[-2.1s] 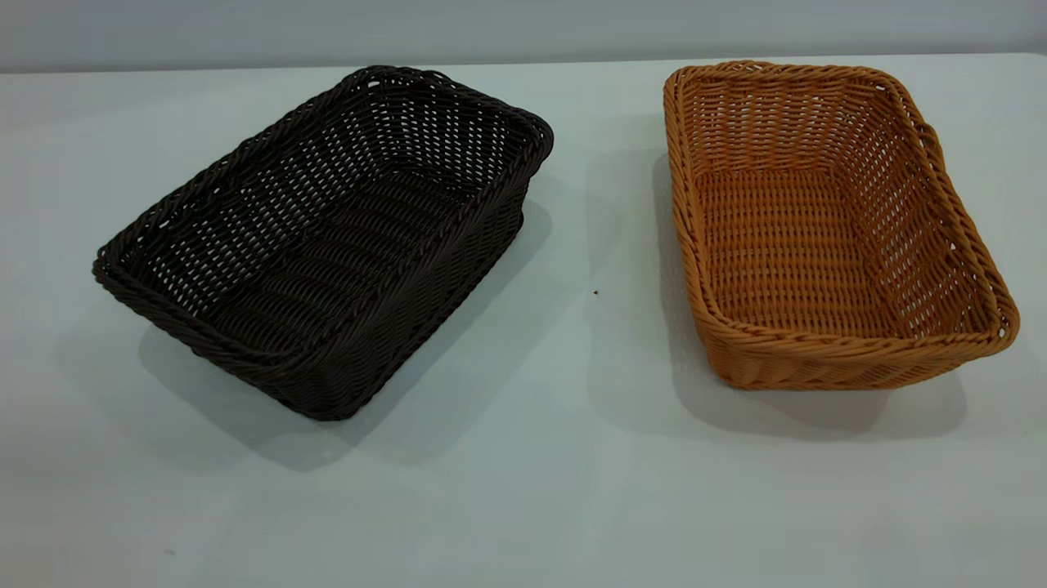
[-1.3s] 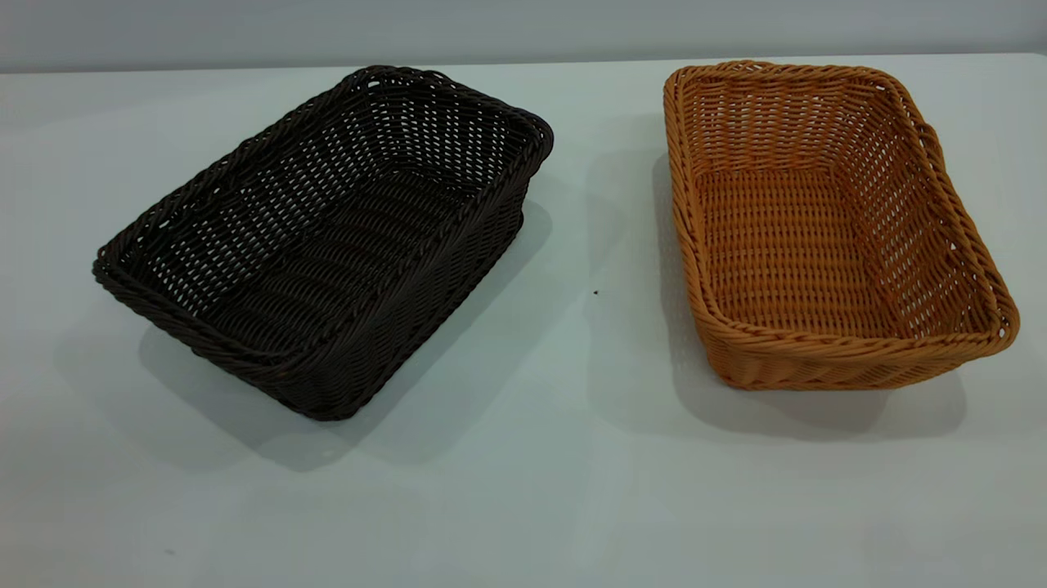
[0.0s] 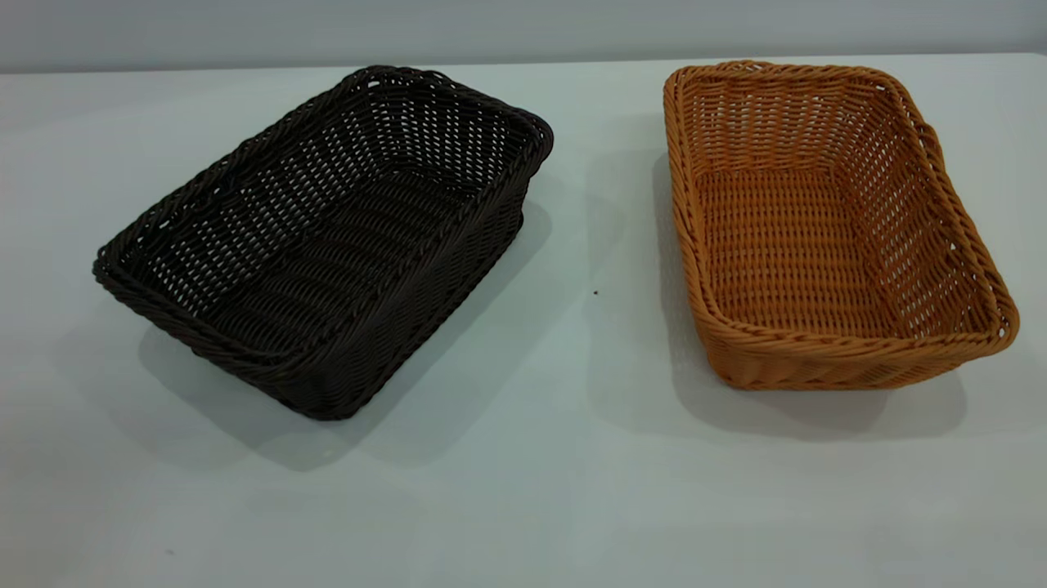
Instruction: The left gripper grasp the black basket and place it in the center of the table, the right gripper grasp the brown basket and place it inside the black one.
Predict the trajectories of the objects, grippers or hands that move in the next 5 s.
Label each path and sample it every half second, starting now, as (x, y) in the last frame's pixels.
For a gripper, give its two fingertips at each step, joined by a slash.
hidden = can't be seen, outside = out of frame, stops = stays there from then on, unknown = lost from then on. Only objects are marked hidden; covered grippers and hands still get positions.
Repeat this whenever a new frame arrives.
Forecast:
robot's left gripper: outside outside outside outside outside outside outside outside/(18, 273) (42, 136)/(116, 130) (192, 156)/(247, 164) (247, 215)/(280, 223)
robot's right gripper: outside outside (894, 184)/(962, 261) (796, 314)/(840, 402) (785, 339)/(826, 413) (795, 350)/(831, 413) (806, 378)/(822, 406) (807, 378)/(821, 405) (807, 379)/(822, 405) (807, 378)/(822, 404) (809, 376)/(821, 396)

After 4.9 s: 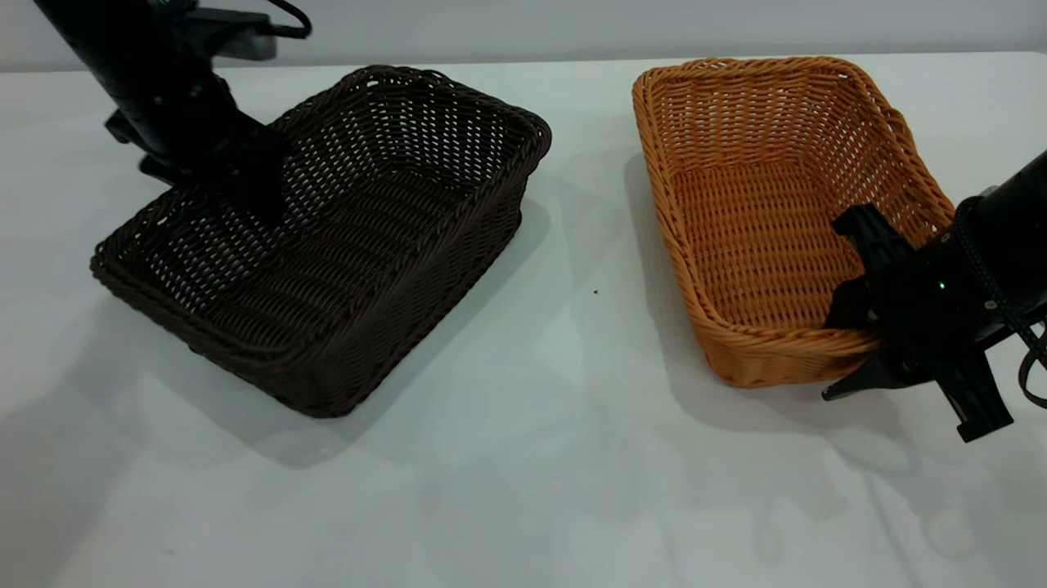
black wicker basket: (327, 238) (364, 220) (414, 207) (491, 281) (509, 304) (528, 304) stops
brown wicker basket: (810, 220) (831, 155) (883, 20) (891, 1) (888, 0) (887, 0) (801, 0) (560, 144) (543, 184) (537, 220) (533, 250)
robot's left gripper: (236, 212)/(275, 221) (275, 199)/(282, 202) (381, 156)/(384, 162) (500, 220)/(499, 227) (536, 230)/(534, 239) (557, 161)/(554, 204) outside outside outside outside outside
robot's right gripper: (809, 377)/(821, 397) (840, 280)/(853, 299) (979, 84)/(995, 102) (992, 5)/(1008, 22) (991, 4)/(1007, 22) (988, 1)/(1004, 19) (930, 29)/(946, 46) (751, 187)/(768, 193) (703, 263)/(721, 268) (686, 265)/(732, 276) (721, 155)/(793, 168)

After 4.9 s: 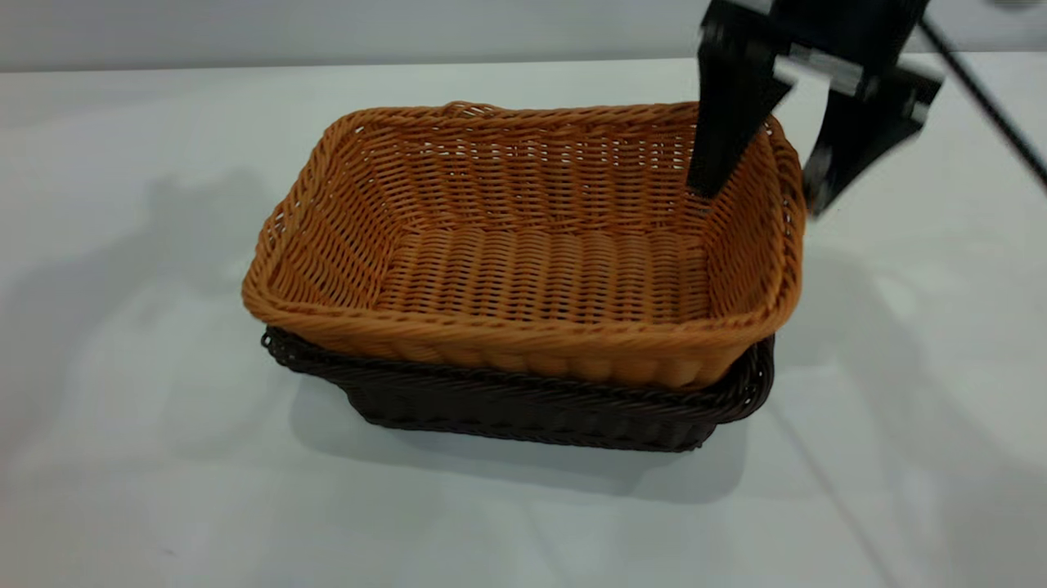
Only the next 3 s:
robot's right gripper: (706, 192)/(780, 208) outside outside outside outside outside outside

